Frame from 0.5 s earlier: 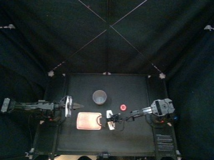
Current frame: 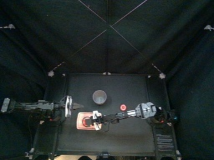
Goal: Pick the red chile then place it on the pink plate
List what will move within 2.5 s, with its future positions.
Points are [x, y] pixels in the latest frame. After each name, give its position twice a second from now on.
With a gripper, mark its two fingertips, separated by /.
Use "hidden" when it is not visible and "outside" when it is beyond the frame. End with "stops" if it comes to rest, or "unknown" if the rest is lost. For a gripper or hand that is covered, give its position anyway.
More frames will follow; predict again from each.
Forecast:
red chile pepper: [84, 123] [82, 123] [80, 124] stops
right gripper: [84, 125]/[83, 121] [93, 119]/[93, 115] [102, 114]/[102, 109] [112, 111]/[111, 106] [120, 110]/[120, 105] [128, 109]/[128, 105]

